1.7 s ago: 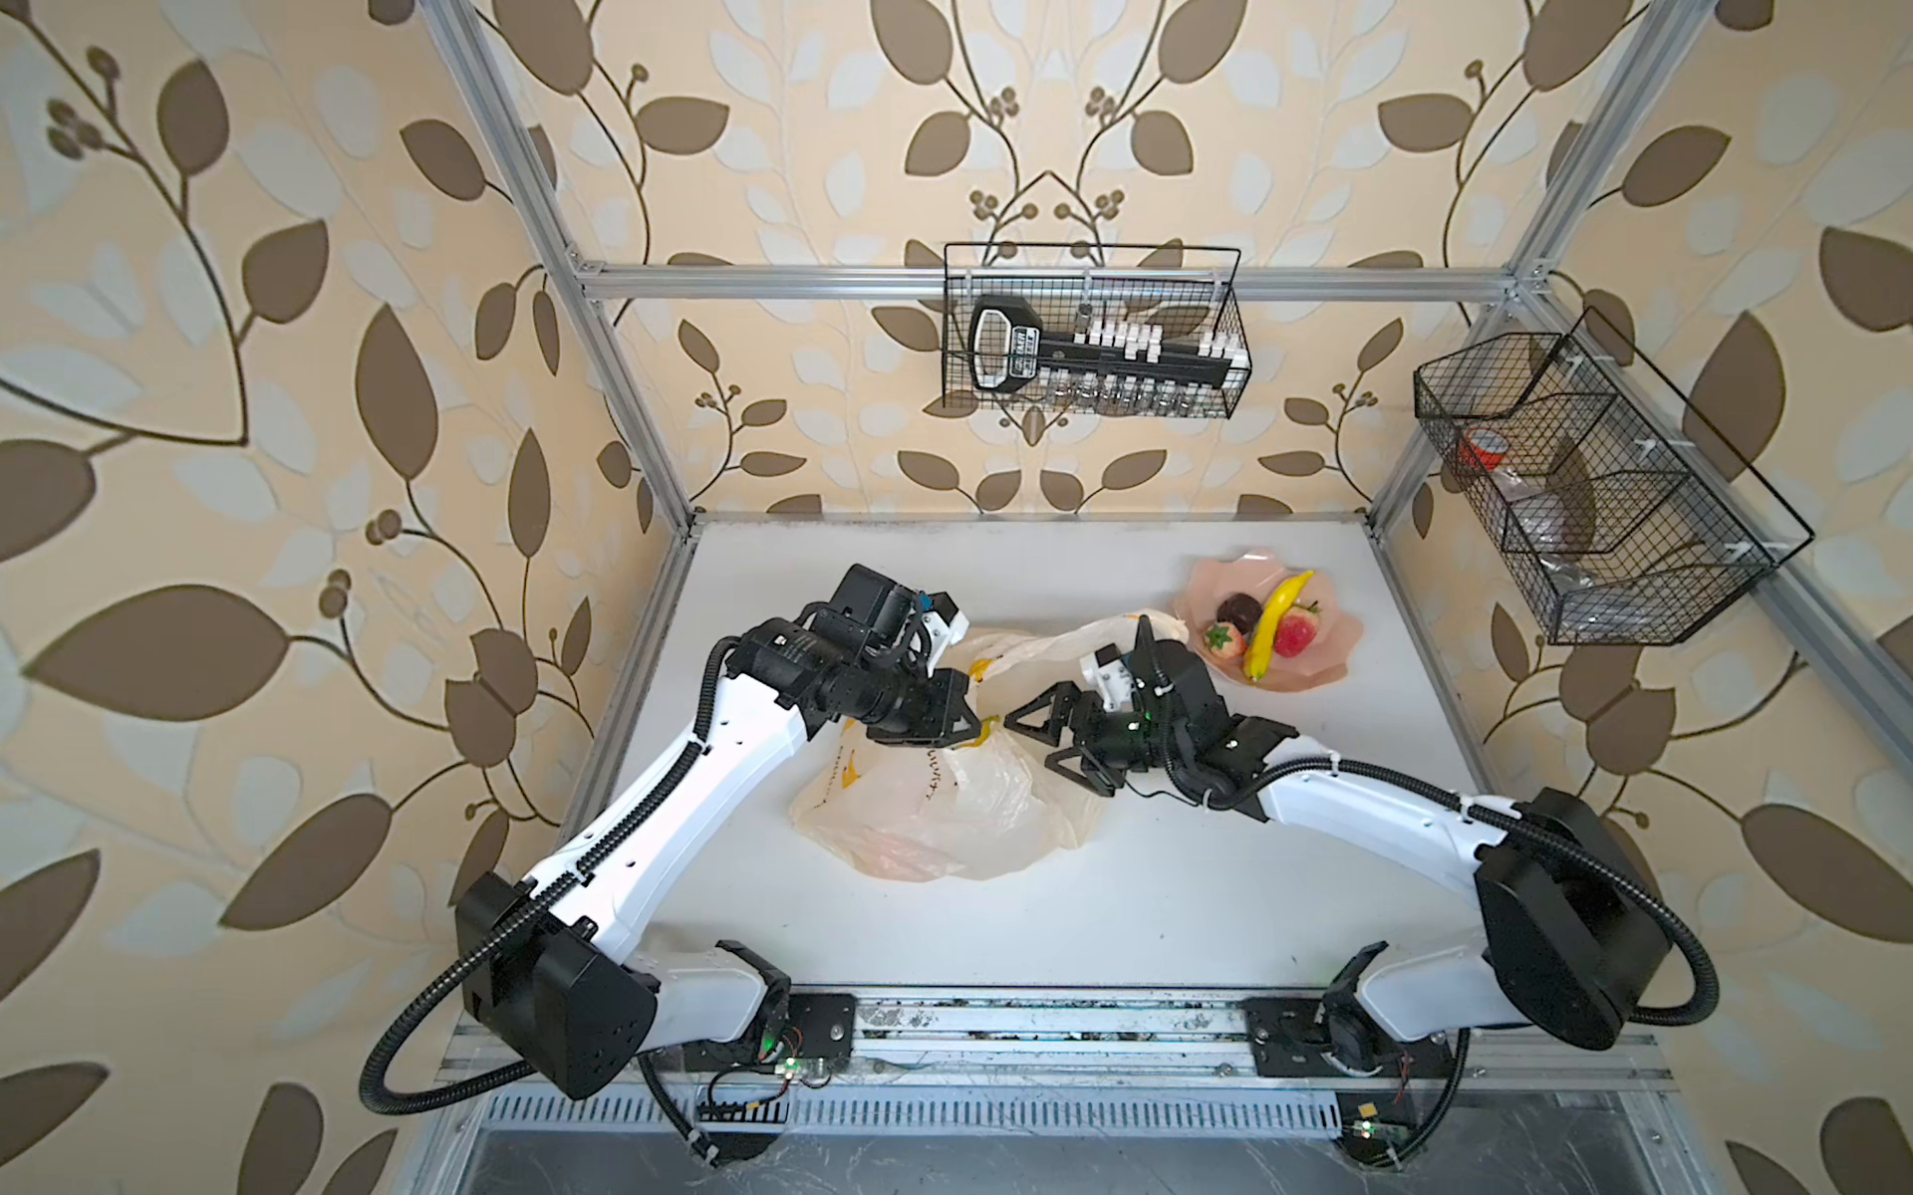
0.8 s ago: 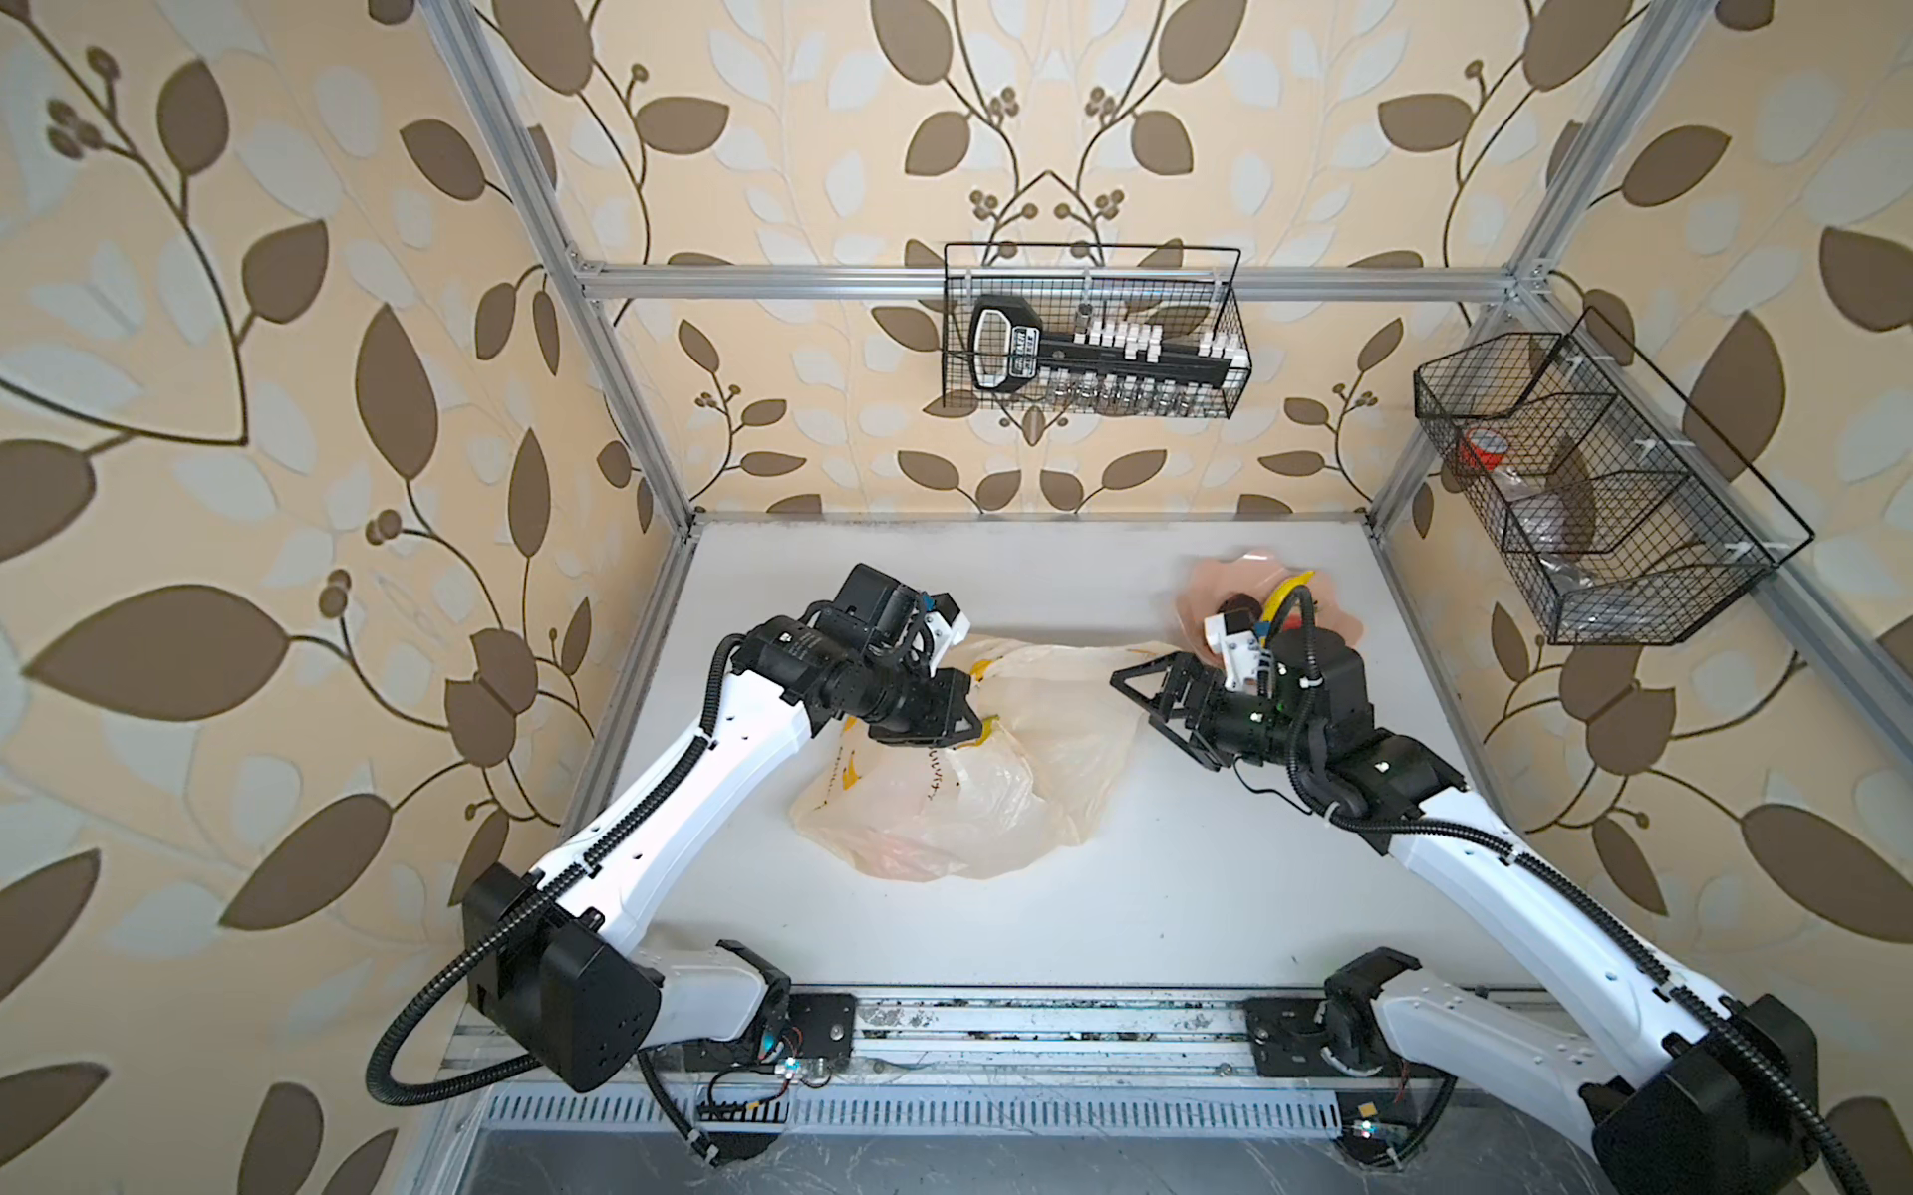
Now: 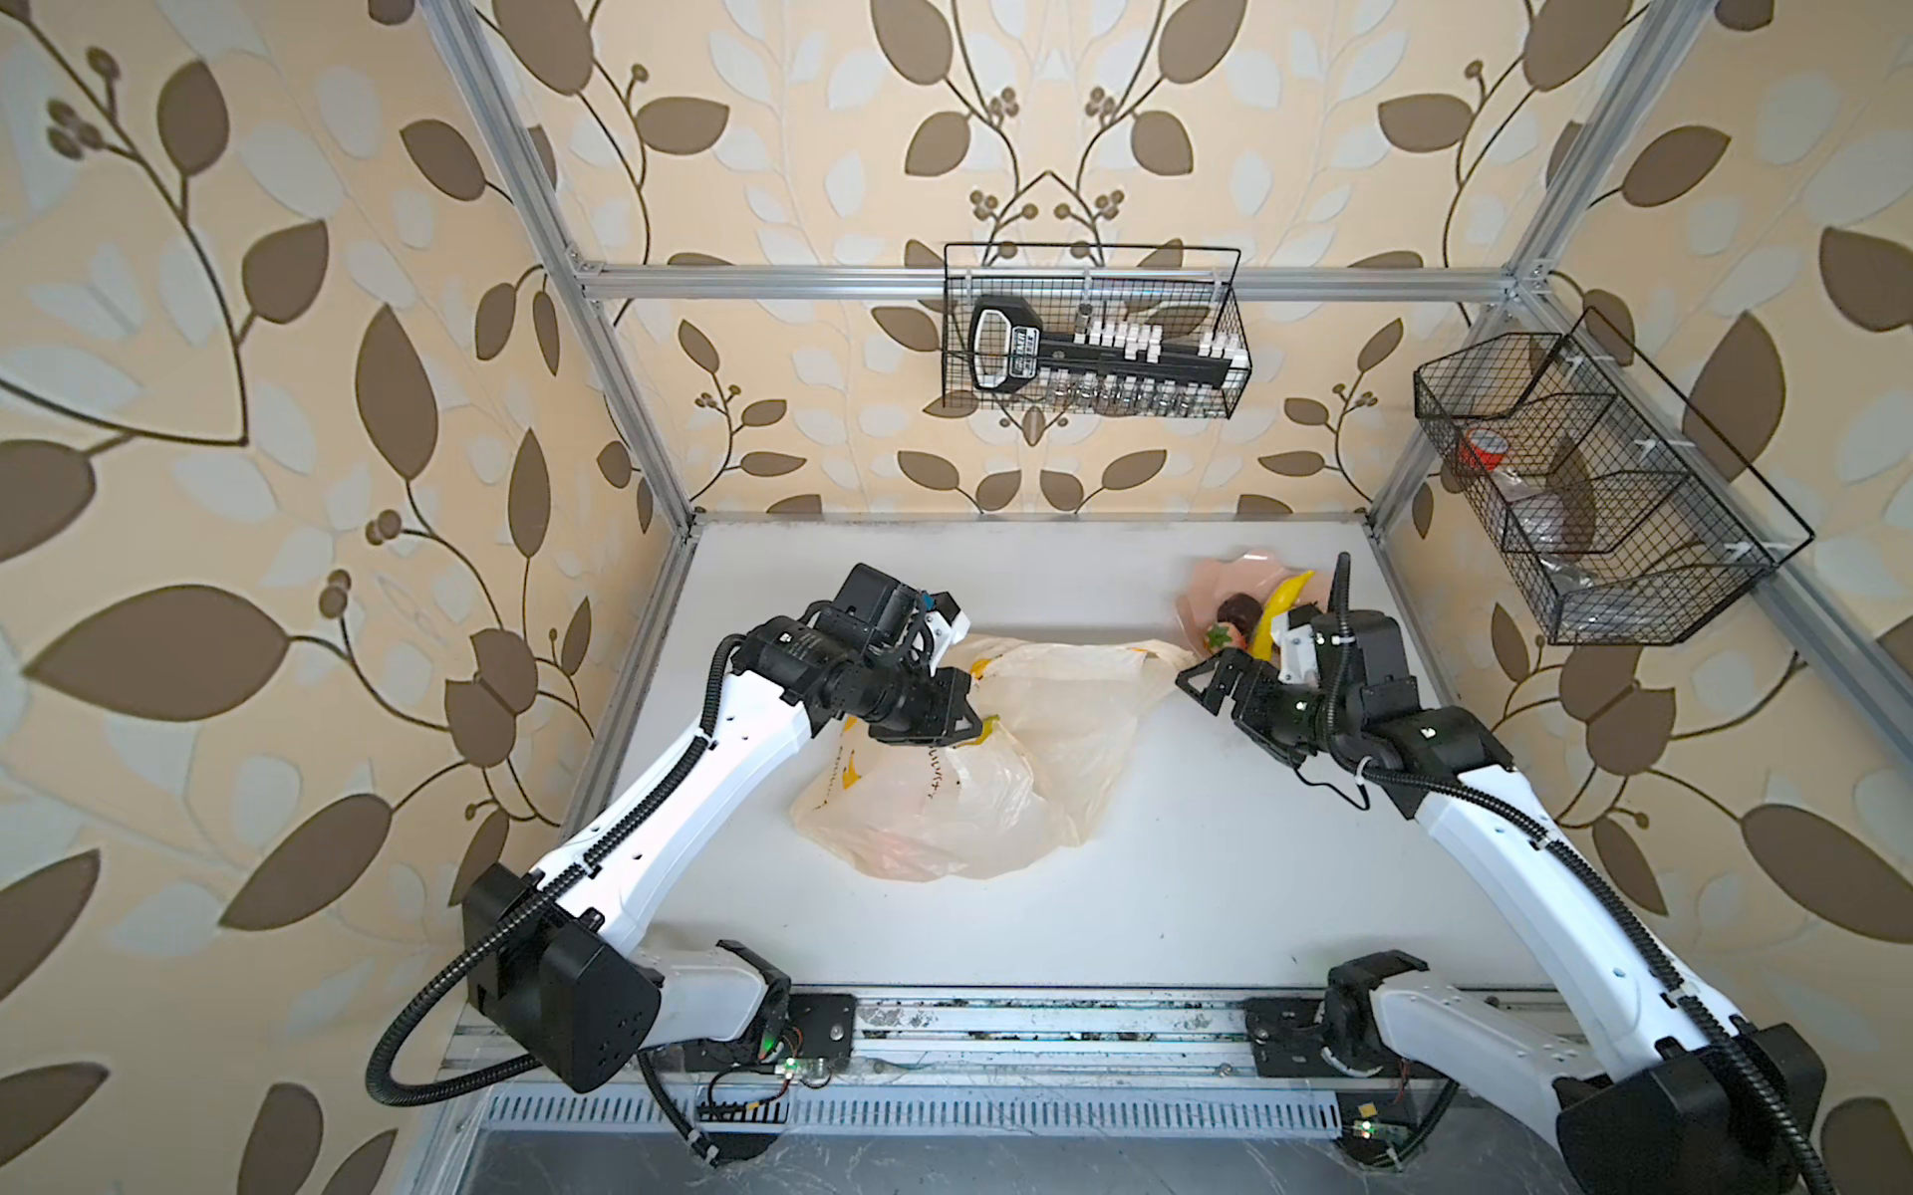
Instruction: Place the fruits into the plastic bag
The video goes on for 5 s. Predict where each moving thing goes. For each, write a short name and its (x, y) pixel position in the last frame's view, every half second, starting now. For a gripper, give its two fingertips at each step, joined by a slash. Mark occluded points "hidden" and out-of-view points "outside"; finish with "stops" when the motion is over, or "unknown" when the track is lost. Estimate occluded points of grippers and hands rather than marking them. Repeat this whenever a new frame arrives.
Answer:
red apple: (1291, 633) hidden hidden hidden (1291, 633) (1291, 633) (1291, 633) (1291, 633) (1294, 626) (1285, 608) (1258, 594)
robot's right gripper: (1179, 680)/(1234, 719) (1197, 666)/(1257, 703) (1232, 619)/(1295, 654) (1269, 610)/(1332, 642) (1279, 623)/(1335, 649) (1278, 610)/(1326, 632) (1281, 620)/(1323, 638) (1286, 627)/(1317, 640) (1292, 615)/(1322, 628) (1286, 591)/(1312, 607) (1260, 566)/(1279, 584)

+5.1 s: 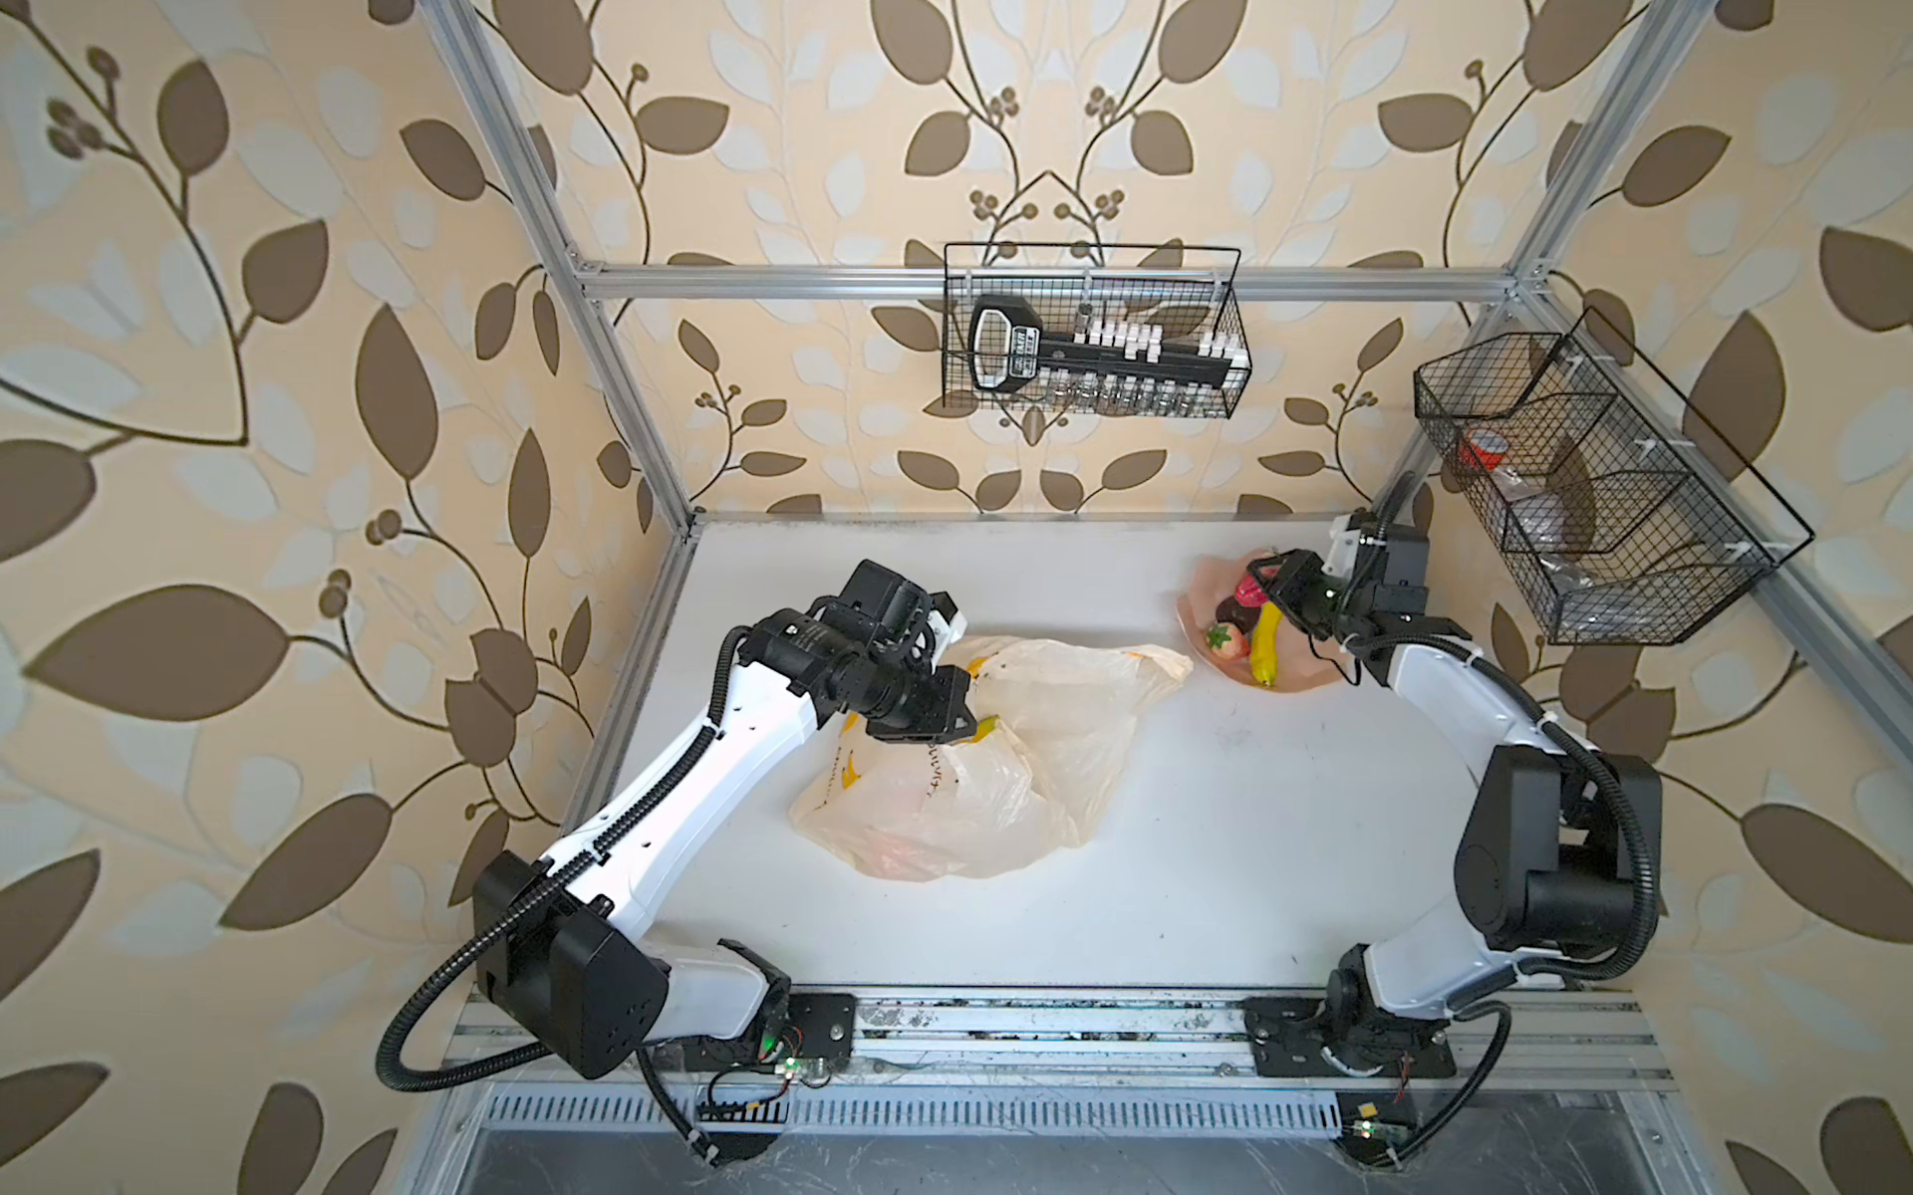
red apple: (1252, 592) (1238, 615) (1202, 658) (1167, 701) (1124, 732) (1049, 720) hidden hidden (906, 854) stops
robot's right gripper: (1254, 566)/(1271, 584) (1237, 592)/(1246, 612) (1229, 672)/(1235, 693) (1205, 705)/(1210, 725) (1121, 722)/(1127, 741) (1049, 701)/(1056, 719) (973, 719)/(982, 737) (920, 732)/(932, 750) (907, 747)/(937, 782) (927, 734)/(961, 773) (967, 737)/(1004, 777)

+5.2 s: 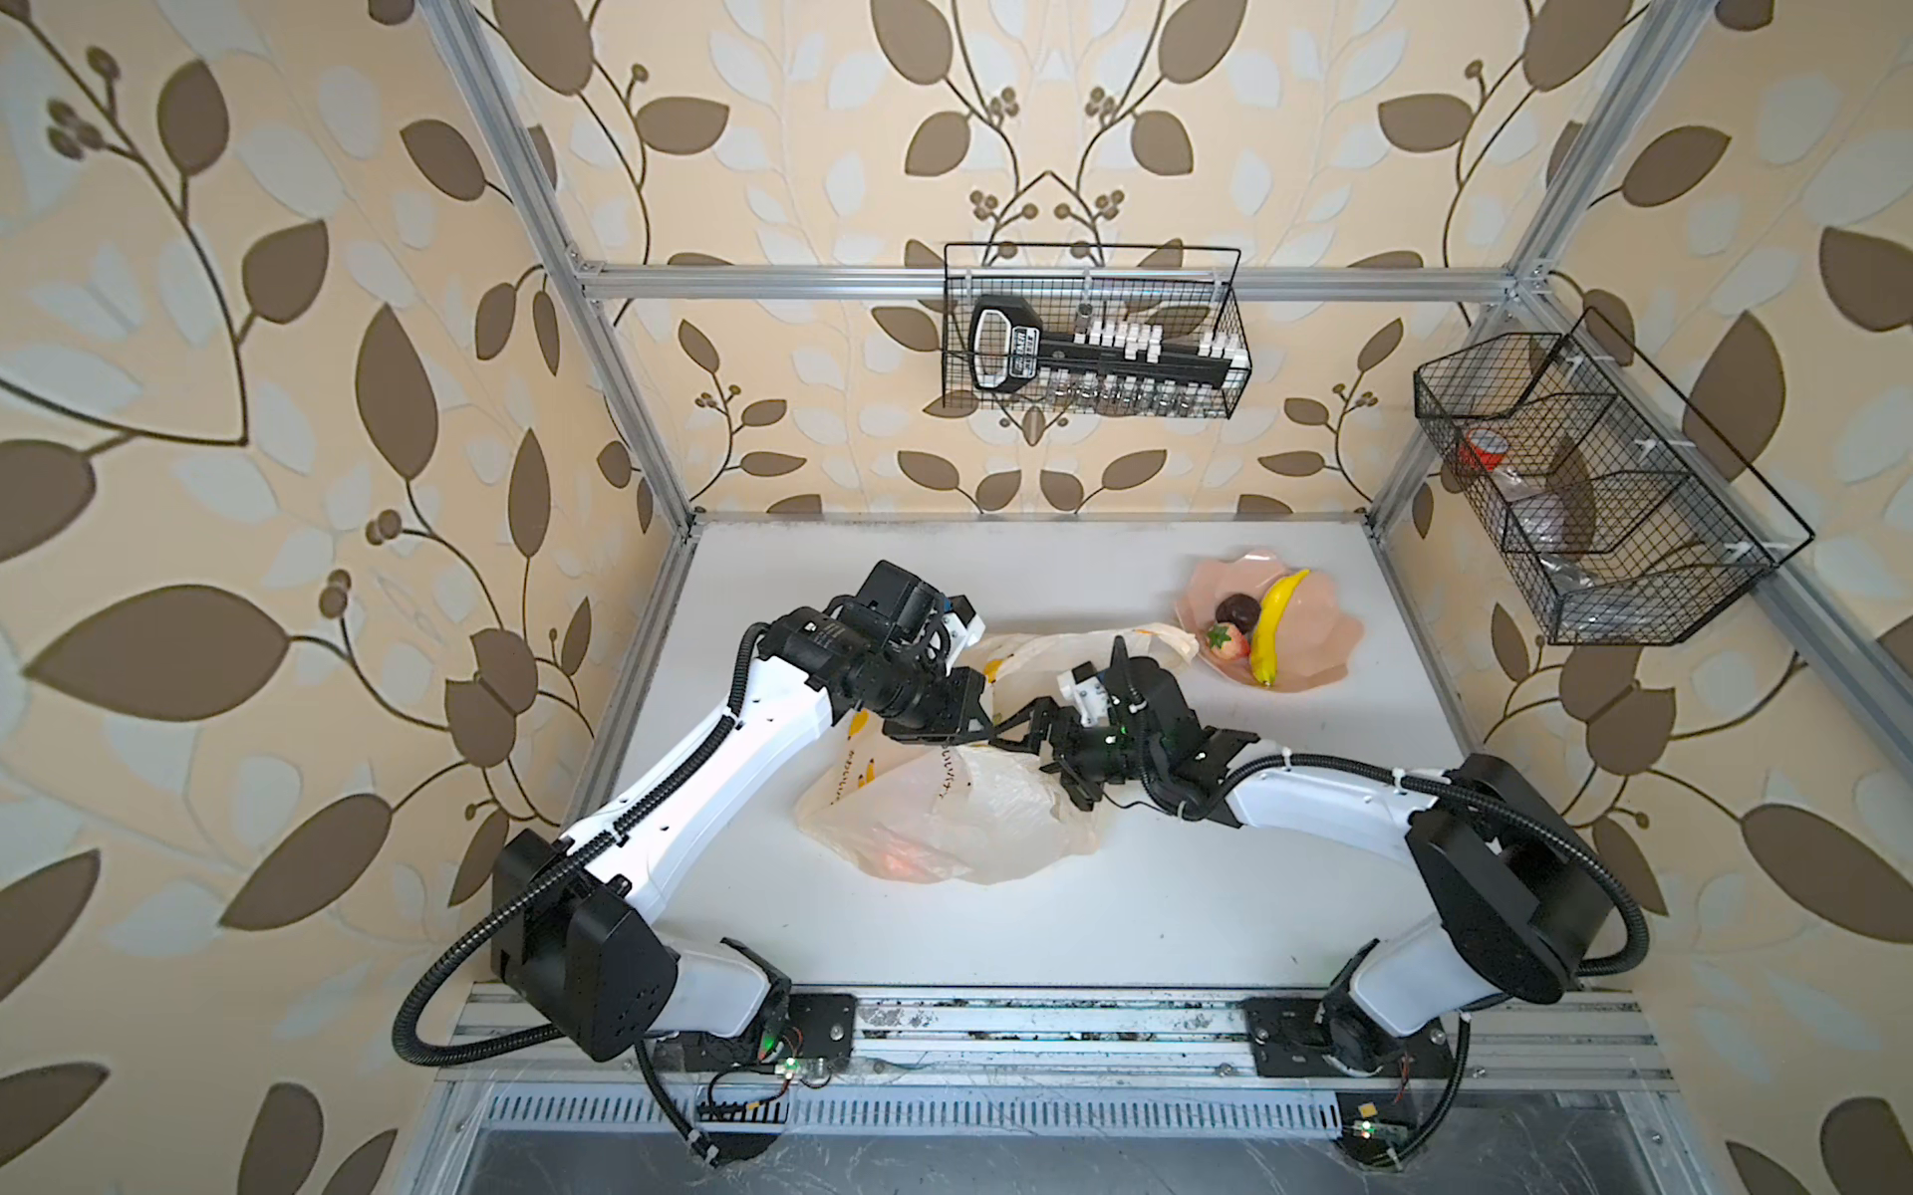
robot's right gripper: (988, 738)/(1026, 778) (1029, 721)/(1068, 760) (1096, 697)/(1137, 737) (1161, 694)/(1205, 737) (1180, 694)/(1226, 737) (1212, 669)/(1263, 711) (1243, 617)/(1293, 651) (1270, 597)/(1317, 617) (1263, 620)/(1300, 633) (1256, 633)/(1288, 644) (1258, 643)/(1281, 650)

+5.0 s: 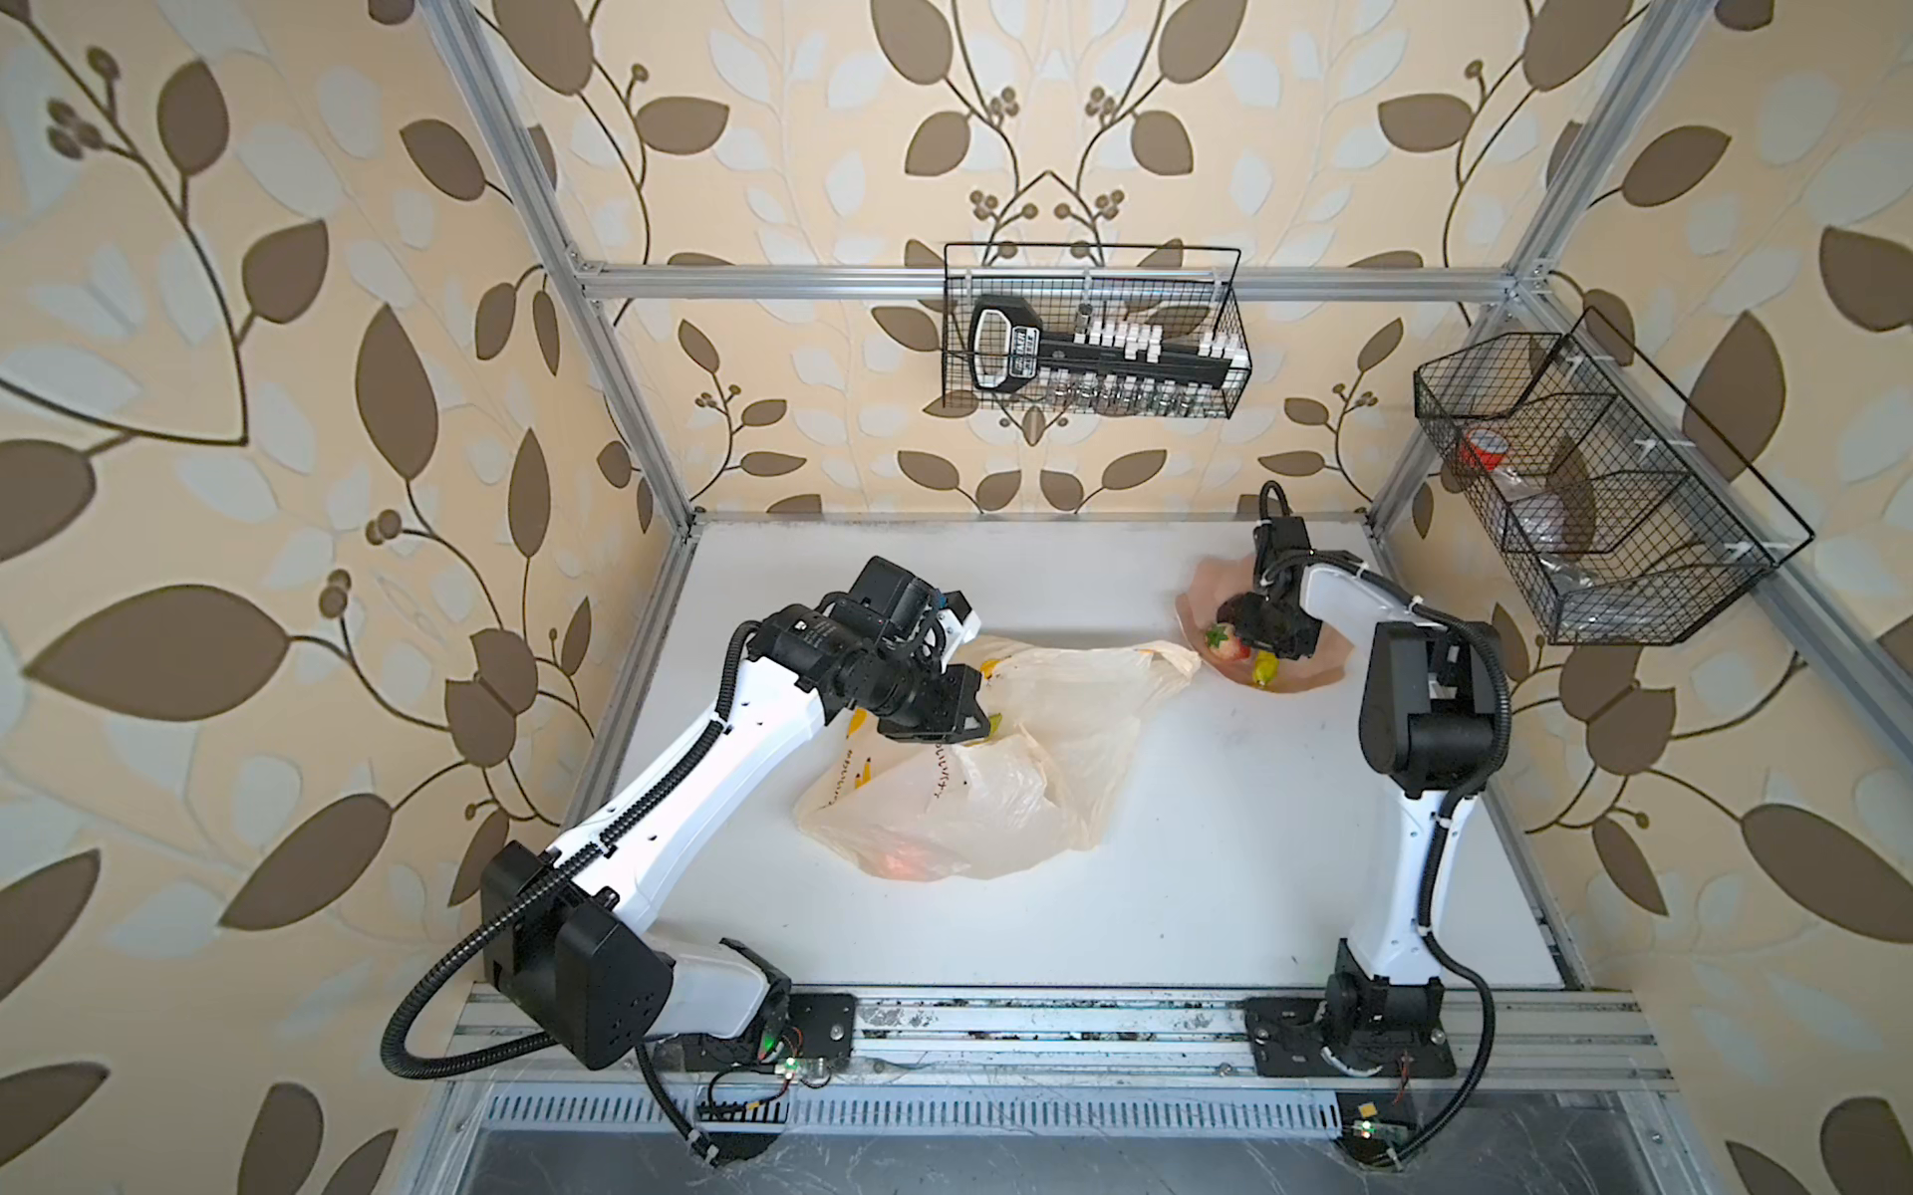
yellow banana: (1273, 627) (1273, 622) (1283, 591) (1282, 592) (1265, 639) (1244, 699) (1199, 740) (1121, 740) (1059, 717) (1013, 711) hidden
robot's right gripper: (1258, 643)/(1281, 650) (1262, 639)/(1281, 645) (1276, 598)/(1295, 605) (1269, 586)/(1286, 596) (1245, 633)/(1256, 646) (1221, 716)/(1224, 730) (1189, 732)/(1191, 745) (1097, 743)/(1101, 755) (1048, 719)/(1052, 731) (964, 730)/(969, 741) (924, 752)/(933, 764)

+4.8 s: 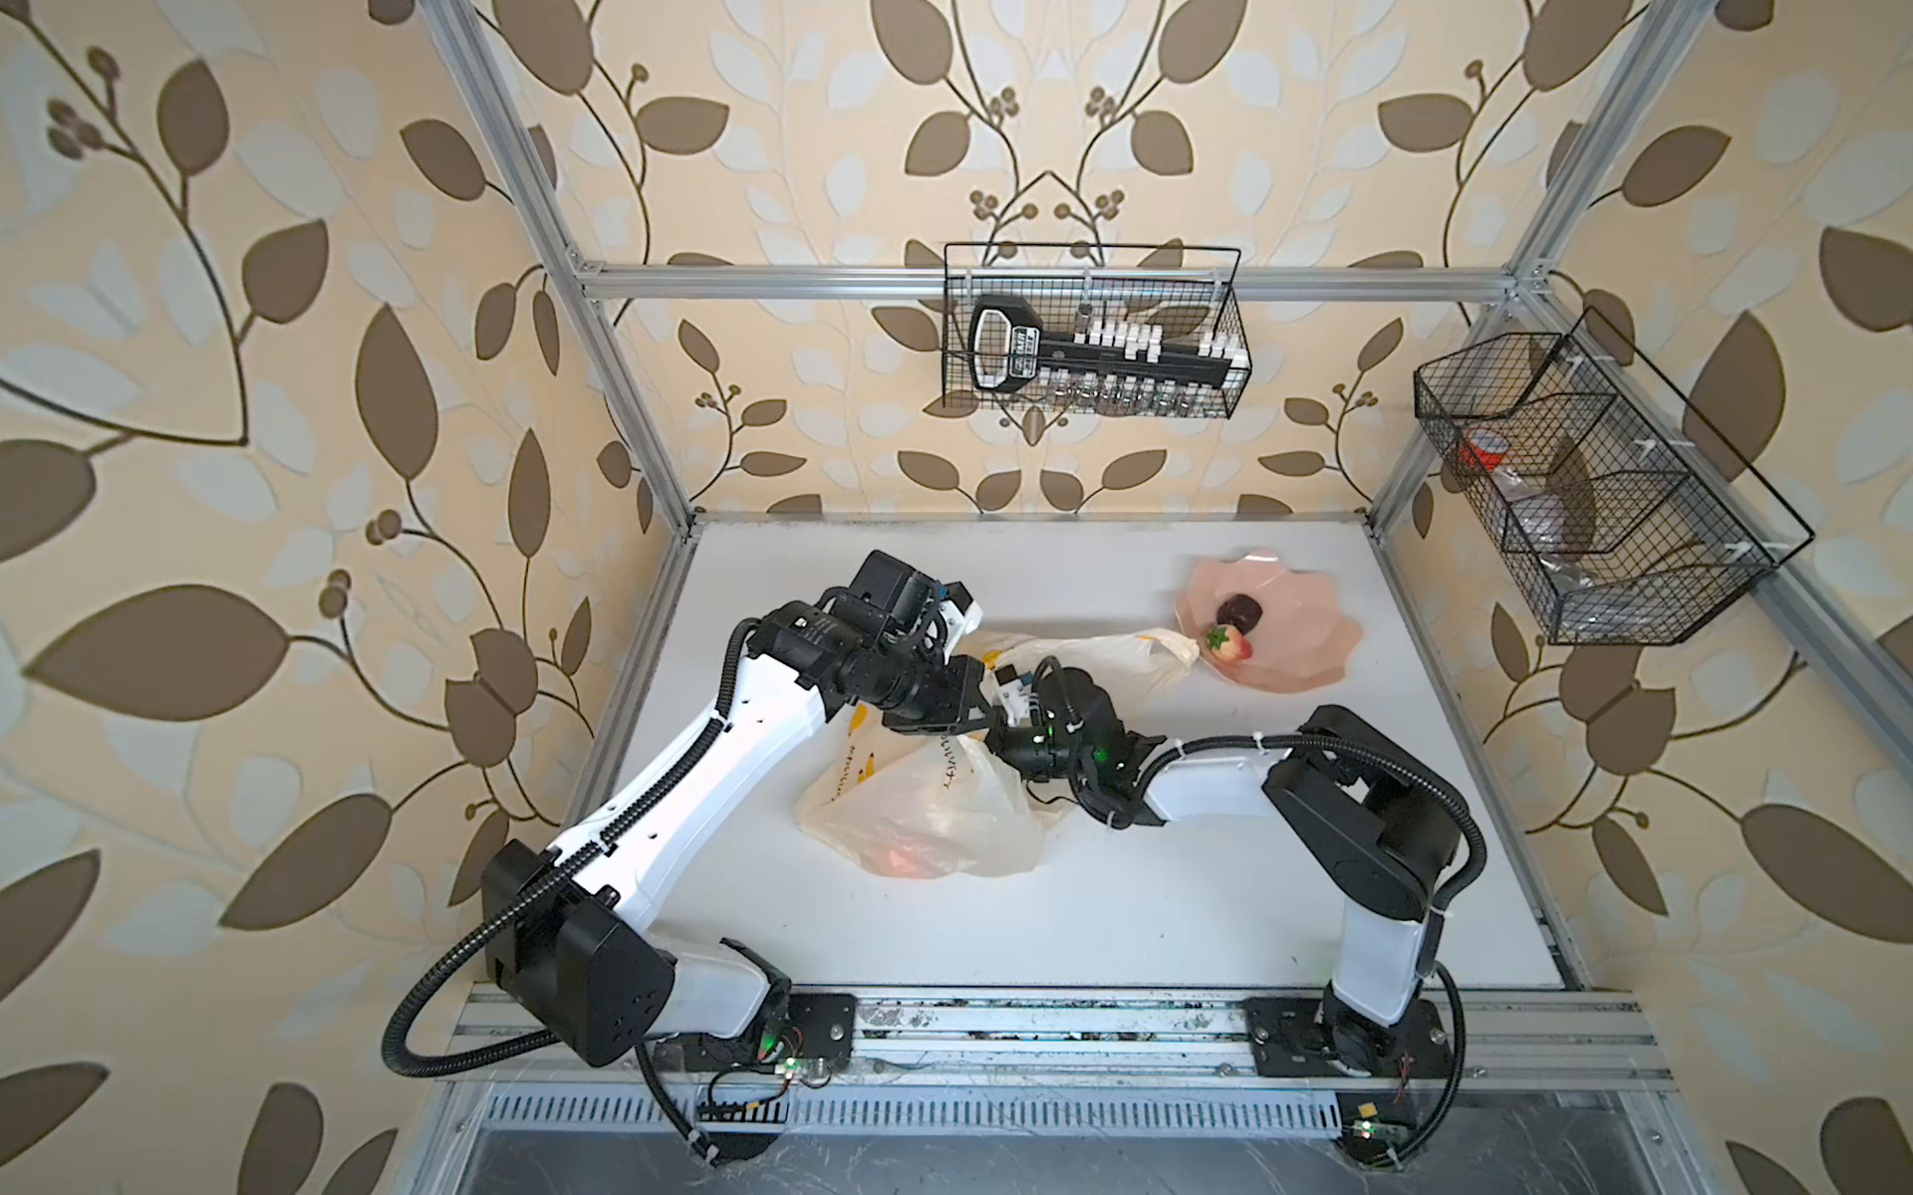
robot's right gripper: (925, 750)/(933, 762) (922, 756)/(938, 777) (921, 744)/(948, 777) (965, 737)/(991, 770) (1027, 732)/(1050, 767) (1105, 708)/(1128, 748) (1198, 699)/(1225, 747) (1230, 703)/(1260, 753) (1258, 642)/(1305, 690) (1297, 590)/(1362, 629) (1280, 604)/(1340, 640)

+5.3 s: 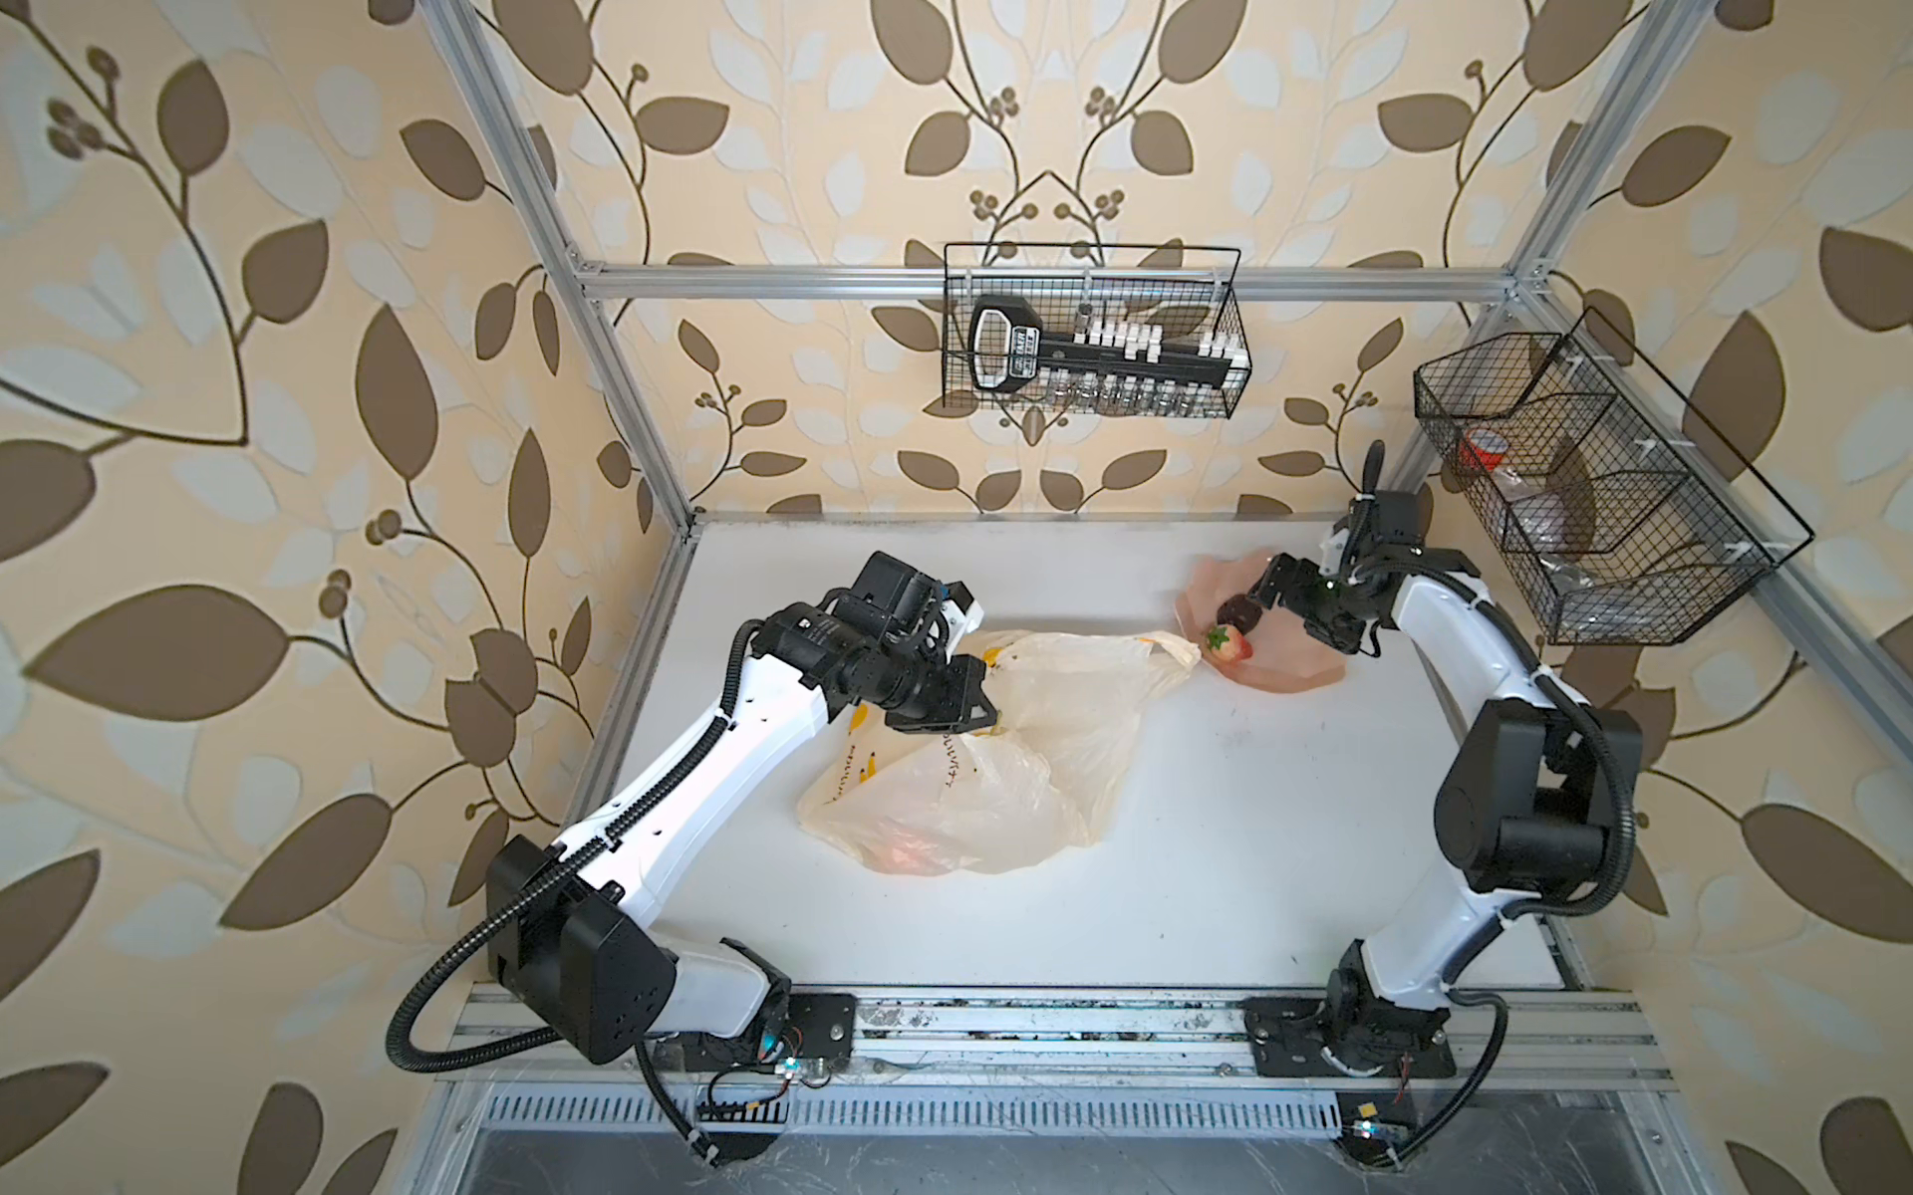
dark purple round fruit: (1238, 612) (1238, 612) (1238, 612) (1238, 612) (1243, 600) (1255, 568) (1253, 581) (1241, 628) (1225, 682) (1192, 710) (1166, 729)
robot's right gripper: (1251, 595)/(1307, 628) (1221, 582)/(1271, 611) (1217, 595)/(1264, 621) (1223, 605)/(1257, 624) (1232, 604)/(1259, 618) (1247, 557)/(1272, 574) (1247, 554)/(1265, 575) (1240, 600)/(1249, 622) (1223, 673)/(1227, 692) (1193, 712)/(1196, 732) (1149, 723)/(1154, 743)

